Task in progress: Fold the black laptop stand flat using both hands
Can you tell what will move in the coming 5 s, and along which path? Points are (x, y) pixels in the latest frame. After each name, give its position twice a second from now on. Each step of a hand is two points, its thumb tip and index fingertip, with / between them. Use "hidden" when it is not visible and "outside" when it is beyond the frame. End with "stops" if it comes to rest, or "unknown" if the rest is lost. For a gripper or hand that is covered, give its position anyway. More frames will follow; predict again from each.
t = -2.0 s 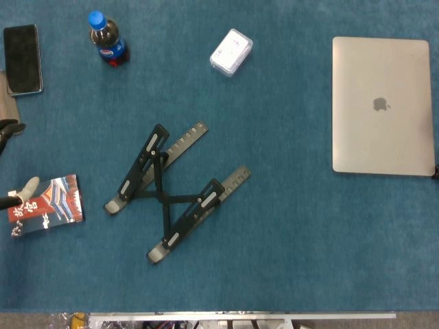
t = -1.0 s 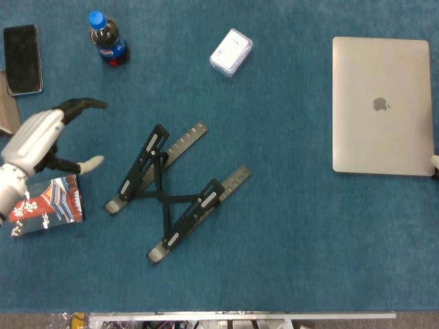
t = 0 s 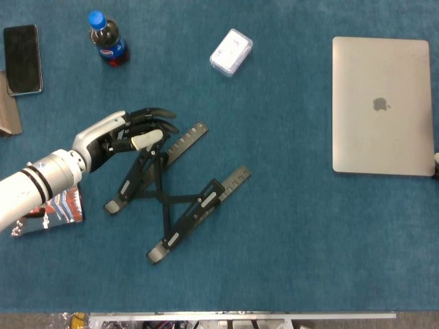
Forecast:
black laptop stand: (174, 193) (172, 194) (167, 196) (163, 198) (160, 200) (157, 202) (150, 204) (145, 205) stops
left robot hand: (162, 133)/(176, 115) (155, 139)/(172, 125) (129, 142)/(150, 128) (103, 142)/(129, 134) (84, 144)/(116, 138) (73, 151)/(108, 146) (71, 164)/(107, 166) (74, 169)/(111, 176) (86, 165)/(122, 176) (95, 162)/(128, 173) (90, 167)/(121, 180)
right robot hand: (436, 155)/(438, 80) (436, 156)/(438, 80) (434, 157)/(438, 79) (428, 157)/(437, 77) (426, 156)/(435, 76) (423, 156)/(431, 76) (421, 157)/(430, 77) (421, 158)/(429, 79) (424, 158)/(432, 79) (427, 158)/(436, 80) (427, 160)/(436, 80)

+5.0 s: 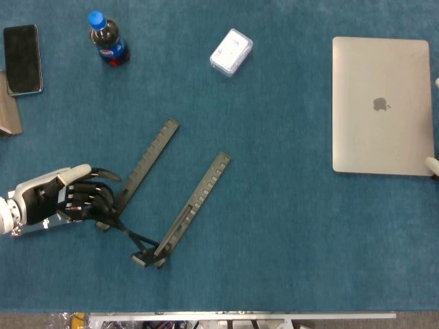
black laptop stand: (142, 205) (142, 205) (142, 205) (142, 205) (142, 205) (142, 205) (142, 205) (147, 212) stops
left robot hand: (90, 167)/(121, 180) (91, 158)/(123, 169) (83, 147)/(117, 156) (77, 143)/(112, 150) (69, 138)/(106, 144) (61, 135)/(97, 141) (53, 133)/(91, 138) (49, 132)/(89, 138) (53, 134)/(92, 141) stops
right robot hand: (427, 160)/(436, 80) (416, 167)/(423, 88) (343, 204)/(325, 126) (282, 253)/(240, 185) (249, 262)/(199, 211) (234, 259)/(178, 227) (224, 254)/(168, 227) (219, 274)/(160, 249) (222, 277)/(165, 254) (219, 279)/(162, 255) (217, 278)/(160, 254)

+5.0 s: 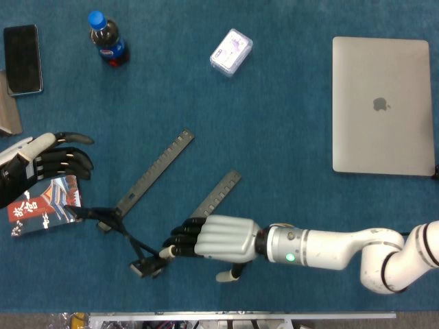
black laptop stand: (148, 213) (148, 213) (148, 213) (148, 213) (148, 213) (150, 212) (157, 208) (171, 201) stops
left robot hand: (54, 136)/(94, 142) (57, 137)/(92, 137) (43, 152)/(66, 153) (25, 170)/(36, 186) (30, 198)/(41, 213) (62, 203)/(81, 214) (90, 188)/(110, 200) (110, 179)/(128, 197) (113, 189)/(123, 185) (99, 206)/(104, 190) (91, 217)/(94, 201)
right robot hand: (217, 278)/(160, 254) (238, 232)/(186, 197) (274, 189)/(230, 141) (294, 169)/(255, 116) (298, 154)/(263, 97) (301, 150)/(266, 94) (308, 144)/(276, 85) (317, 141)/(287, 81) (313, 161)/(277, 105) (313, 165)/(277, 111) (311, 166)/(276, 112)

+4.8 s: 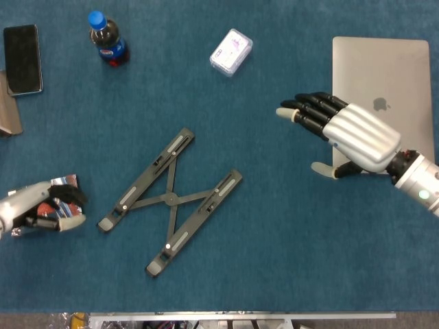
black laptop stand: (171, 201) (171, 201) (171, 201) (171, 201) (171, 201) (171, 201) (171, 201) (169, 199) (161, 193) stops
left robot hand: (84, 218)/(87, 202) (101, 216)/(105, 200) (122, 203)/(129, 190) (121, 190)/(126, 173) (107, 179)/(112, 158) (101, 178)/(106, 156) (98, 179)/(103, 157) (98, 181)/(103, 160) (102, 184)/(107, 163) (103, 179)/(108, 159) (104, 173)/(107, 158)
right robot hand: (312, 165)/(276, 111) (310, 167)/(275, 114) (298, 189)/(256, 141) (276, 206)/(225, 168) (261, 207)/(205, 175) (252, 203)/(197, 173) (243, 198)/(189, 167) (233, 187)/(180, 152) (222, 169)/(172, 132) (219, 165)/(170, 127) (221, 164)/(172, 125)

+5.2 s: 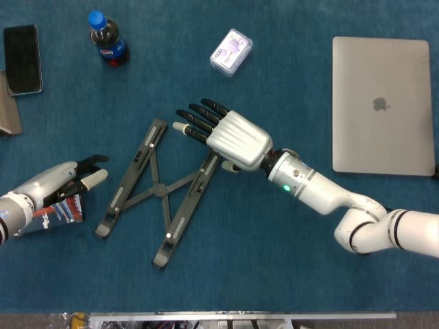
black laptop stand: (159, 192) (159, 192) (159, 192) (167, 198) (174, 202) (175, 204) (177, 207) (181, 211) (183, 213) stops
left robot hand: (106, 172)/(108, 158) (113, 177)/(114, 164) (120, 185)/(120, 174) (130, 197)/(130, 187) (135, 202)/(137, 192) (140, 203)/(143, 195) (147, 207)/(150, 198) (155, 212)/(158, 202) (155, 212)/(158, 199) (143, 204)/(145, 184) (117, 173)/(113, 133)
right robot hand: (222, 164)/(174, 125) (222, 169)/(174, 131) (222, 171)/(173, 132) (224, 175)/(176, 136) (223, 181)/(174, 145) (216, 184)/(165, 148) (211, 184)/(161, 147) (207, 183)/(157, 145) (207, 180)/(157, 142) (211, 173)/(163, 132) (219, 177)/(165, 135)

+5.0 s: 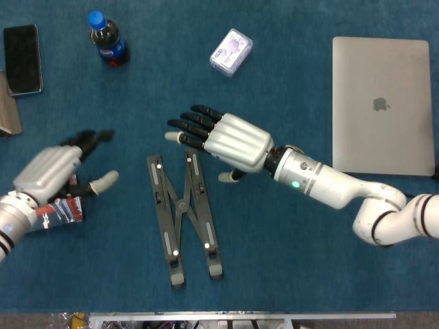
black laptop stand: (184, 213) (184, 213) (184, 213) (184, 213) (184, 213) (184, 214) (182, 215) (187, 215) (195, 212) (198, 208) (198, 208)
left robot hand: (117, 173)/(113, 133) (75, 147)/(60, 95) (45, 133)/(22, 81) (29, 130)/(4, 77) (18, 126)/(0, 77) (12, 125)/(0, 77) (12, 125)/(0, 77) (13, 125)/(0, 77) (17, 125)/(0, 77) (26, 124)/(7, 77) (29, 141)/(10, 78)
right robot hand: (219, 177)/(165, 135) (224, 212)/(156, 182) (230, 220)/(159, 208) (224, 217)/(161, 221) (215, 217)/(153, 224) (209, 217)/(147, 225) (206, 217)/(147, 224) (205, 215)/(150, 222) (210, 211)/(155, 218) (223, 195)/(164, 185) (294, 137)/(250, 93)

